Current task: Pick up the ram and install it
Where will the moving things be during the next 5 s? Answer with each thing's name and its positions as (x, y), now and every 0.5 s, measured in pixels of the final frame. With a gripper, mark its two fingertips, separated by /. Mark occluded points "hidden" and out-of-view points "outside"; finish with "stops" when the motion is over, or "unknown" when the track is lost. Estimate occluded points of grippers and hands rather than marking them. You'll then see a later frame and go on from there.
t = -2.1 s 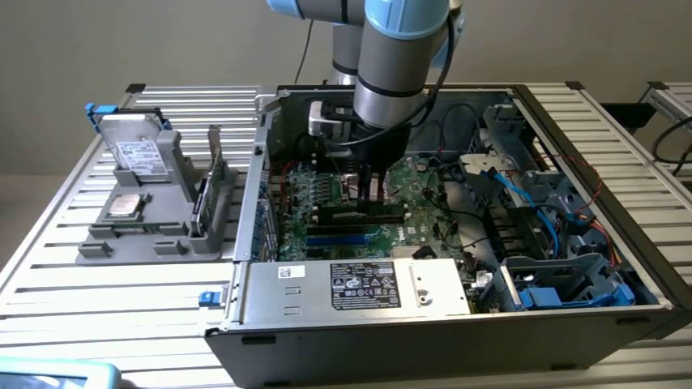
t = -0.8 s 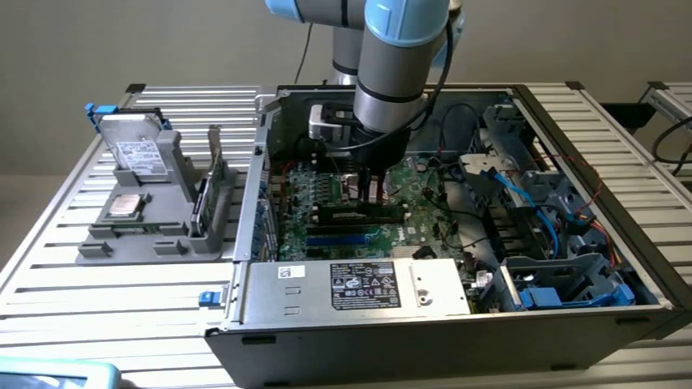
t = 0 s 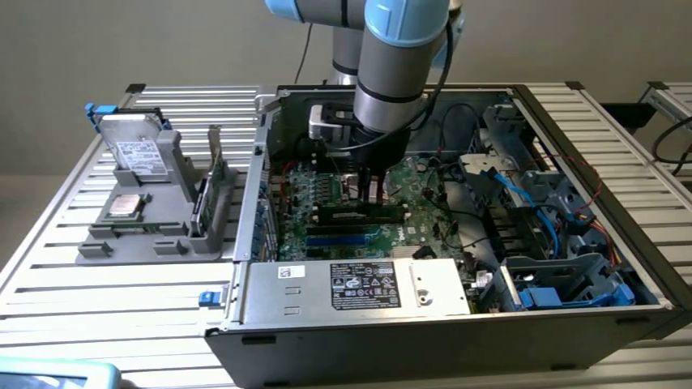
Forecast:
gripper: (362, 209)/(362, 211) (363, 209)/(363, 211) (363, 206)/(363, 214) (363, 205)/(363, 214) (363, 201)/(363, 210) (364, 197)/(364, 206) (367, 194)/(367, 203) (368, 191)/(368, 200) (369, 187)/(369, 195) stops

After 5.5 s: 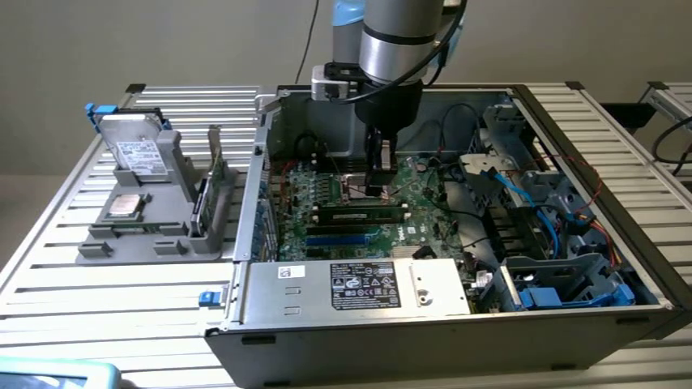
gripper: (371, 185)/(372, 194) (371, 185)/(372, 194) (371, 188)/(372, 192) (372, 190)/(372, 190) (372, 190)/(372, 190) (372, 193)/(372, 193) (377, 197)/(377, 197) (379, 201)/(379, 201) stops

